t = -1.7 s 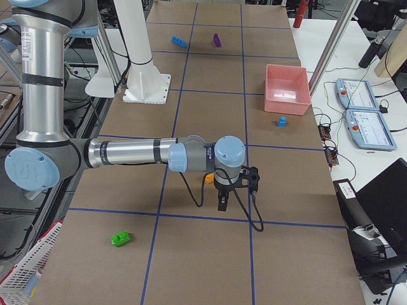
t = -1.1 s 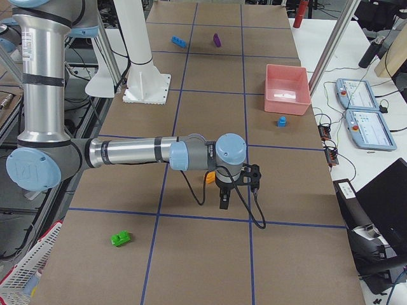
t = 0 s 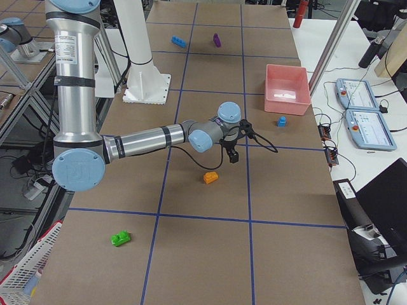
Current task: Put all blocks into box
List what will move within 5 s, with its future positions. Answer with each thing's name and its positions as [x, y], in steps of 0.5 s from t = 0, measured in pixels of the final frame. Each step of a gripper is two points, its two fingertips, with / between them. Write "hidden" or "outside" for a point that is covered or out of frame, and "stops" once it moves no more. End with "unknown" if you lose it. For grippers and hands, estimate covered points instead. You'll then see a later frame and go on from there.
orange block: [211, 177] [211, 177] [211, 177] [211, 177] [216, 174] [224, 168] [239, 147] [251, 120] [263, 93] [274, 74] [282, 69]
robot's left gripper: outside outside outside outside outside [233, 4]/[228, 8] [230, 12]/[222, 16] [222, 24]/[212, 27] [219, 30]/[209, 32] [221, 33]/[211, 35] [220, 35]/[211, 36]
robot's right gripper: [224, 146]/[232, 161] [215, 153]/[223, 168] [209, 162]/[218, 177] [206, 170]/[214, 183] [209, 175]/[212, 181] [221, 168]/[223, 173] [236, 146]/[239, 152] [252, 116]/[254, 122] [262, 88]/[262, 95] [269, 74]/[270, 80] [280, 68]/[280, 74]

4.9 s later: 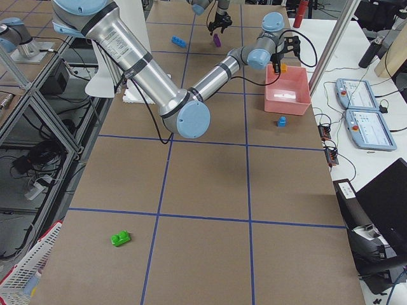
orange block: [280, 68] [285, 72] [289, 76] [289, 77] [287, 82] [283, 90] [279, 98] [278, 100] [278, 100] hidden hidden
purple block: [217, 41] [217, 41] [217, 41] [216, 41] [218, 39] [221, 36] [224, 32] [235, 31] [252, 33] [275, 40] [288, 48]
robot's left gripper: [221, 34]/[211, 36] [219, 36]/[210, 38] [219, 38]/[210, 39] [219, 39]/[211, 40] [217, 39]/[213, 40] [217, 38]/[213, 38] [222, 32]/[219, 33] [232, 29]/[230, 30] [249, 31]/[248, 32] [274, 37]/[275, 39] [285, 48]/[286, 50]
robot's right gripper: [277, 69]/[277, 74] [284, 71]/[285, 76] [286, 77]/[287, 82] [287, 78]/[288, 82] [286, 79]/[287, 84] [285, 74]/[288, 86] [284, 69]/[287, 81] [278, 73]/[283, 86] [279, 86]/[287, 98] [280, 97]/[290, 109] [282, 106]/[293, 117]

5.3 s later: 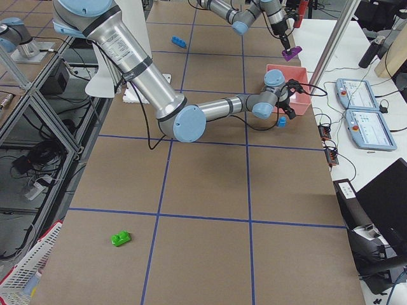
purple block: [292, 53] hidden hidden hidden hidden hidden hidden hidden hidden [286, 90] [286, 90]
small blue block: [281, 121] [281, 121] [281, 121] [281, 121] [281, 122] [283, 120] [287, 116] [288, 107] [287, 93] [286, 88] [284, 93]
robot's left gripper: [288, 53]/[289, 55] [292, 61]/[293, 63] [290, 69]/[291, 72] [288, 68]/[290, 74] [291, 61]/[293, 68] [284, 51]/[285, 56] [271, 35]/[272, 41] [250, 24]/[248, 31] [233, 22]/[229, 30] [221, 19]/[215, 26] [209, 22]/[203, 28]
robot's right gripper: [281, 108]/[291, 118] [280, 110]/[290, 120] [280, 114]/[290, 123] [281, 113]/[291, 123] [281, 115]/[290, 124] [282, 117]/[288, 124] [286, 117]/[289, 121] [293, 103]/[296, 107] [293, 86]/[296, 91] [288, 79]/[290, 83] [288, 75]/[291, 80]

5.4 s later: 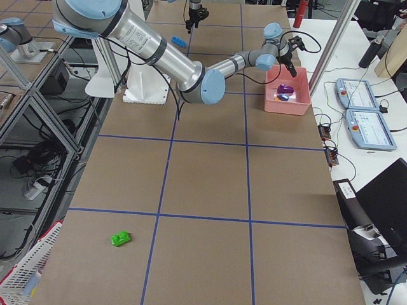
long blue block: [179, 42] [179, 42] [179, 42] [179, 42] [178, 43] [178, 41] [180, 38] [189, 34] [197, 34] [203, 36] [210, 38]
robot's left gripper: [196, 29]/[189, 34] [187, 32]/[180, 37] [183, 35]/[176, 40] [182, 39]/[175, 44] [180, 43]/[175, 46] [178, 42]/[176, 44] [181, 39]/[179, 41] [190, 36]/[188, 37] [198, 36]/[196, 37] [205, 38]/[204, 38] [212, 40]/[210, 41]
robot's right gripper: [288, 66]/[295, 76] [285, 60]/[291, 71] [279, 72]/[285, 85] [274, 99]/[282, 113] [272, 111]/[282, 127] [265, 130]/[275, 146] [243, 161]/[250, 179] [218, 182]/[222, 201] [189, 194]/[192, 213] [156, 203]/[159, 222] [134, 220]/[139, 240]

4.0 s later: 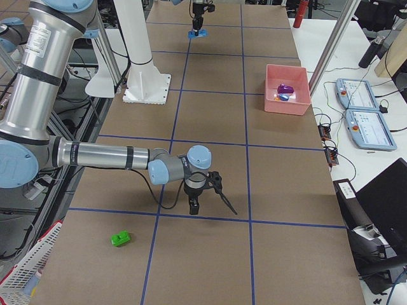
long blue block: [197, 34] [203, 36] [210, 38] [216, 40] [220, 41] [237, 50] [253, 59] [268, 67] [269, 74] [270, 81] [272, 83]
green block: [121, 238] [121, 238] [121, 238] [121, 238] [121, 238] [117, 234] [113, 230] [112, 225] [128, 218] [148, 209] [188, 194]
robot's left gripper: [198, 36]/[196, 37] [205, 38]/[204, 38] [212, 40]/[210, 41] [216, 42]/[214, 43] [221, 44]/[220, 45] [233, 48]/[232, 49] [248, 58]/[248, 59] [272, 68]/[274, 70] [284, 68]/[287, 69] [282, 66]/[288, 70] [279, 62]/[286, 66]
robot's right gripper: [189, 194]/[192, 213] [156, 203]/[159, 222] [134, 220]/[139, 240] [128, 225]/[132, 245] [126, 224]/[129, 242] [125, 230]/[126, 238] [116, 223]/[117, 231] [119, 218]/[119, 226] [131, 209]/[132, 217] [152, 203]/[153, 211] [191, 191]/[193, 199]

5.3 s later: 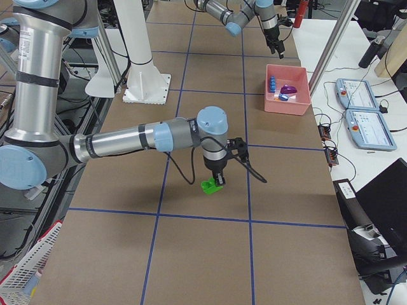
green block: [212, 186] [241, 151] [271, 117] [289, 91] [291, 81] [289, 79] [289, 86] [290, 95] [291, 99] stops
robot's left gripper: [274, 54]/[281, 59] [265, 41]/[268, 46] [257, 33]/[258, 40] [253, 28]/[253, 36] [251, 27]/[250, 35] [249, 24]/[249, 32] [245, 16]/[243, 24] [244, 5]/[241, 13] [244, 1]/[241, 7] outside/[239, 6] [237, 0]/[235, 7]
robot's right gripper: [216, 178]/[219, 185] [256, 144]/[260, 150] [283, 106]/[287, 111] [293, 85]/[296, 90] [295, 74]/[296, 79] [292, 73]/[293, 78] [293, 67]/[296, 78] [298, 68]/[302, 81] [291, 98]/[297, 113] [273, 139]/[277, 157] [255, 164]/[256, 183]

